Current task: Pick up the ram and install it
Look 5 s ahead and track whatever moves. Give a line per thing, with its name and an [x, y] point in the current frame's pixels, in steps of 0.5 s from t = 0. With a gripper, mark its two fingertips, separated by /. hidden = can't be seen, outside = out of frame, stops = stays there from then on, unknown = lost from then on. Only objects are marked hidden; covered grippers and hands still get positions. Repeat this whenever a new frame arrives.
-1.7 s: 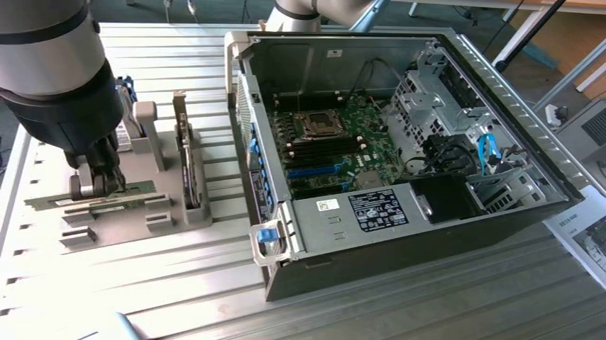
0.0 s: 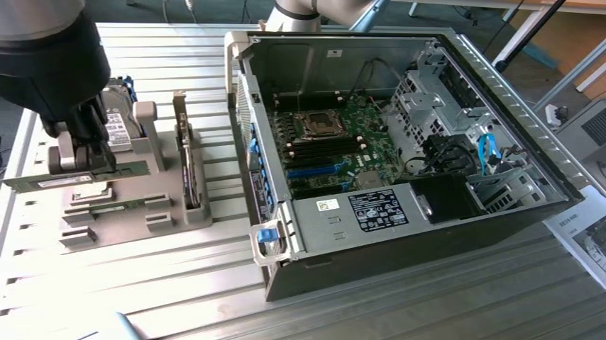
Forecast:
green RAM stick: [78, 177] [74, 172] [71, 168] [69, 164] [68, 162] [77, 161] [92, 161] [108, 161] [121, 161] [132, 161] [145, 161]
black two-finger gripper: [91, 174]/[92, 168] [88, 169]/[89, 163] [85, 164]/[86, 159] [83, 160]/[84, 155] [82, 158]/[83, 153] [91, 158]/[92, 152] [108, 158]/[109, 152] [125, 158]/[125, 152] [140, 157]/[140, 152] [155, 157]/[155, 151] [171, 157]/[171, 151]

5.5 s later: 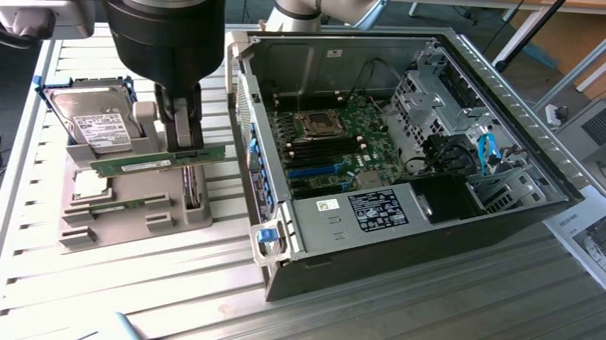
green RAM stick: [159, 161] [160, 160] [161, 159] [160, 157] [164, 157] [171, 157] [185, 158] [198, 159] [212, 160] [225, 161] [238, 161]
black two-finger gripper: [187, 157]/[187, 151] [189, 156]/[189, 151] [190, 155]/[190, 150] [190, 153]/[190, 147] [194, 152]/[194, 146] [202, 152]/[202, 147] [216, 153]/[216, 148] [231, 154]/[230, 149] [245, 155]/[244, 150] [259, 156]/[258, 150] [271, 156]/[270, 151]

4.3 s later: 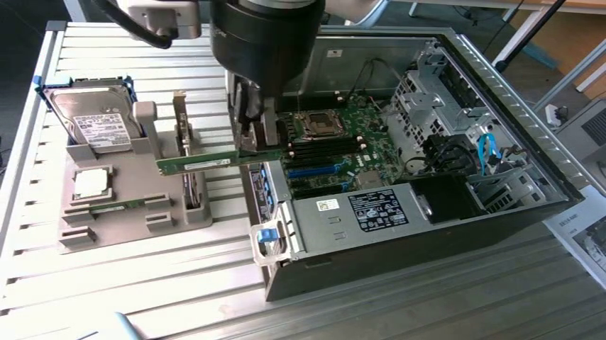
green RAM stick: [220, 161] [233, 161] [246, 161] [259, 161] [273, 161] [285, 161] [296, 161] [308, 161] [318, 161] [328, 162] [338, 163]
black two-finger gripper: [254, 156]/[253, 150] [266, 156]/[265, 151] [278, 156]/[277, 151] [290, 157]/[289, 152] [302, 157]/[301, 152] [314, 157]/[313, 152] [326, 157]/[324, 153] [337, 158]/[335, 153] [347, 158]/[345, 154] [357, 159]/[355, 154] [367, 159]/[365, 155]

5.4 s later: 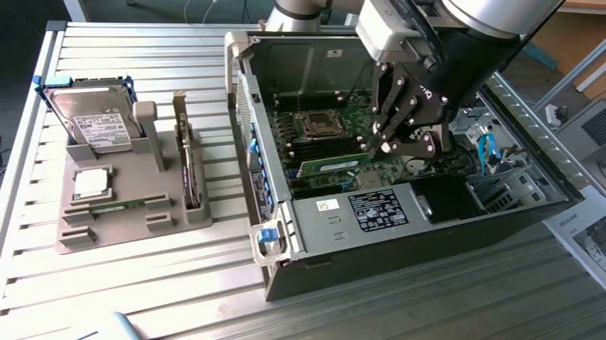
green RAM stick: [347, 163] [355, 163] [363, 163] [368, 163] [372, 163] [373, 162] [371, 158] [369, 154] [366, 149] [363, 143] [361, 137]
black two-finger gripper: [375, 160]/[373, 155] [383, 160]/[381, 155] [391, 160]/[389, 155] [396, 160]/[394, 155] [399, 160]/[397, 155] [401, 158]/[399, 153] [398, 154]/[396, 150] [396, 151]/[394, 146] [393, 146]/[391, 141] [390, 140]/[388, 135] [387, 133]/[385, 128]

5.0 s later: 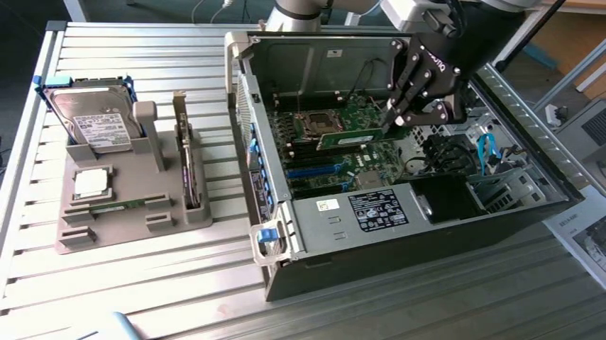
green RAM stick: [361, 137] [358, 130] [355, 122] [352, 114] [349, 108] [349, 108] [349, 109] [346, 113] [344, 118] [342, 121] [341, 123]
black two-finger gripper: [387, 133]/[385, 128] [384, 126]/[382, 121] [381, 118]/[379, 114] [377, 111]/[376, 106] [374, 104]/[372, 100] [374, 104]/[372, 100] [373, 105]/[371, 101] [371, 110]/[369, 106] [368, 115]/[366, 111] [366, 118]/[364, 115] [365, 121]/[363, 117]

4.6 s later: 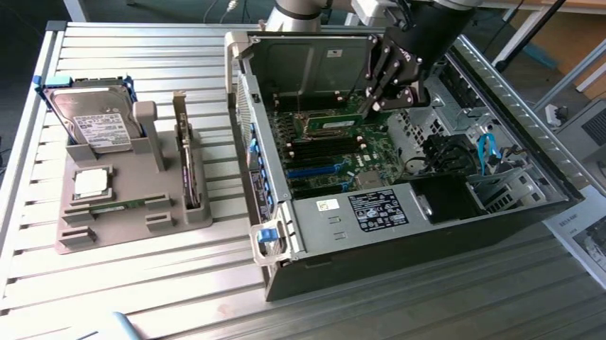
green RAM stick: [342, 122] [341, 124] [340, 126] [339, 128] [337, 131] [335, 134] [334, 137] [333, 139] [334, 137] [335, 135] [336, 131]
black two-finger gripper: [365, 119]/[364, 115] [365, 121]/[363, 117] [364, 123]/[362, 119] [362, 125]/[360, 121] [361, 128]/[359, 124] [359, 131]/[357, 127] [358, 135]/[356, 131] [357, 136]/[355, 132] [357, 134]/[355, 130] [357, 132]/[355, 129] [359, 129]/[357, 125]

